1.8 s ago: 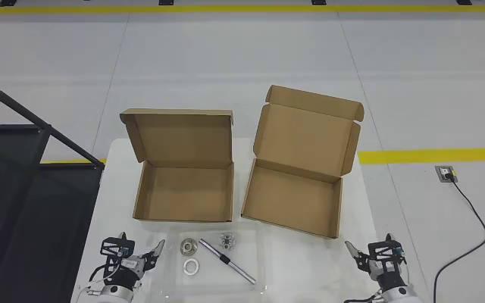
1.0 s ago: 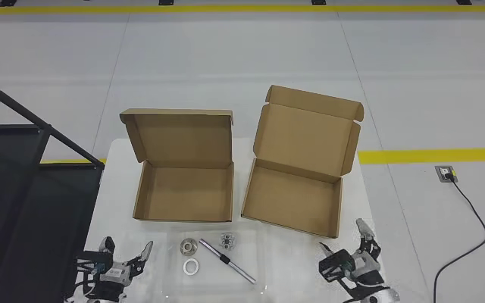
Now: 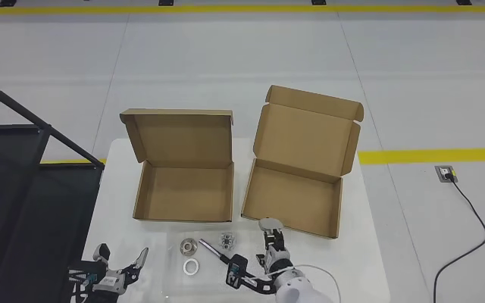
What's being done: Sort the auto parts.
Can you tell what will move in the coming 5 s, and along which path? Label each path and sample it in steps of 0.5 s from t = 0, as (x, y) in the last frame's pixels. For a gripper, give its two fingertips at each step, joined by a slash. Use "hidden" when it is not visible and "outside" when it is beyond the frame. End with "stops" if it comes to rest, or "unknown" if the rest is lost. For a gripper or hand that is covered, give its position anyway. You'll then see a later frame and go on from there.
silver slotted cylinder: (227, 241) (227, 241) (227, 241) (227, 241) (227, 241) (227, 241) (227, 241) (233, 223) (237, 209) (264, 188) (300, 167)
robot's right gripper: (258, 259)/(267, 217) (217, 285)/(217, 232) (216, 283)/(219, 230) (214, 283)/(230, 234) (209, 276)/(233, 233) (213, 264)/(241, 228) (216, 252)/(231, 234) (212, 249)/(223, 231) (227, 227)/(240, 209) (253, 204)/(263, 185) (312, 176)/(304, 158)

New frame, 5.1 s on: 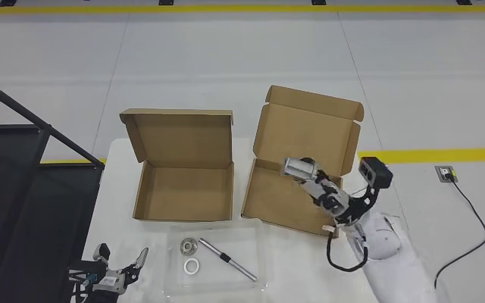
silver slotted cylinder: (299, 168) (274, 192) stops
metal rod with black band: (227, 260) (227, 260) (227, 260) (227, 260) (227, 260) hidden hidden hidden hidden hidden (217, 234)
robot's left gripper: (98, 246)/(148, 250) (98, 246)/(148, 250) (98, 246)/(148, 250) (98, 246)/(148, 250) (98, 246)/(148, 250) (88, 250)/(139, 251) stops
robot's right gripper: (301, 182)/(294, 165) (266, 196)/(276, 188) (268, 195)/(281, 188) (260, 199)/(290, 183) (219, 267)/(244, 219) (202, 278)/(224, 233) (212, 264)/(223, 243) (215, 264)/(225, 247) (216, 266)/(226, 249) (222, 255)/(222, 254) (206, 240)/(207, 239)

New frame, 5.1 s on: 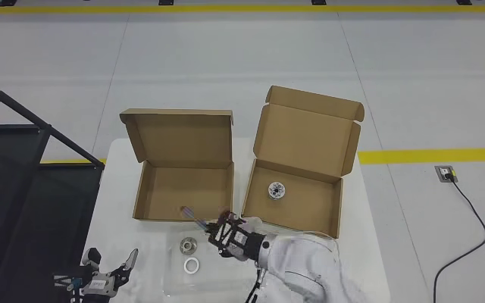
metal rod with black band: (217, 234) (289, 190) (324, 182) (304, 197) (308, 195) (306, 200) (301, 202) (297, 205) stops
robot's right gripper: (206, 233)/(207, 232) (281, 194)/(281, 192) (317, 185)/(317, 184) (296, 193)/(296, 192) (304, 190)/(304, 190) (298, 198)/(306, 193) (287, 188)/(301, 177) (241, 243)/(264, 198) (221, 259)/(243, 208) (214, 267)/(231, 216) (188, 276)/(200, 228)

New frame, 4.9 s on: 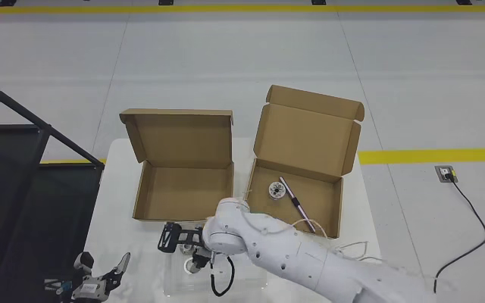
flanged metal hub: (188, 245) (188, 245) (188, 245) (188, 245) (188, 245) (187, 242) (190, 236) (197, 230) (203, 224) (218, 220) (224, 214)
robot's right gripper: (192, 276)/(204, 227) (183, 276)/(194, 228) (188, 274)/(195, 230) (187, 257)/(191, 235) (184, 256)/(188, 234) (185, 249)/(186, 242) (178, 246)/(179, 239) (183, 243)/(185, 236) (200, 231)/(203, 223) (229, 220)/(230, 210) (225, 222)/(225, 212)

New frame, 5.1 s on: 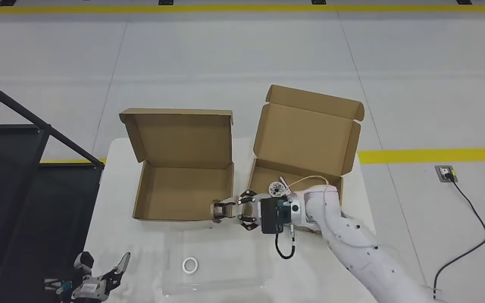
flanged metal hub: (219, 211) (183, 197) (179, 198) (187, 200) hidden hidden hidden hidden hidden (213, 204) (213, 204)
robot's right gripper: (218, 219)/(218, 209) (173, 198)/(175, 190) (175, 203)/(178, 197) (176, 204)/(179, 197) (194, 203)/(198, 197) (204, 208)/(212, 198) (196, 206)/(206, 193) (170, 211)/(177, 194) (163, 246)/(160, 224) (178, 277)/(167, 247) (185, 287)/(168, 238)

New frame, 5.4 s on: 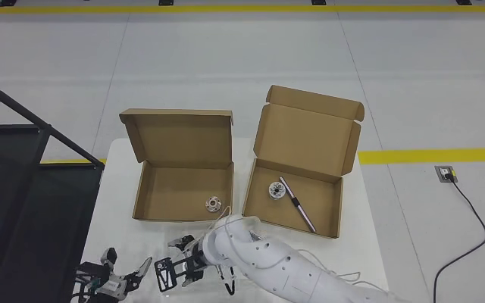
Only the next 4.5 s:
silver ring: (190, 265) hidden hidden hidden hidden hidden hidden hidden hidden (205, 200)
robot's left gripper: (106, 249)/(152, 260) (120, 247)/(165, 258) (127, 246)/(171, 259) (125, 246)/(169, 258) (124, 246)/(168, 258) (124, 247)/(168, 259) (125, 246)/(169, 258) (124, 247)/(168, 259) (119, 247)/(164, 257) (116, 246)/(161, 257)
robot's right gripper: (186, 290)/(173, 241) (187, 290)/(180, 241) (192, 283)/(190, 246) (194, 283)/(193, 251) (196, 283)/(195, 251) (193, 273)/(192, 260) (187, 261)/(187, 249) (190, 239)/(193, 226) (193, 230)/(197, 217) (200, 211)/(206, 195)

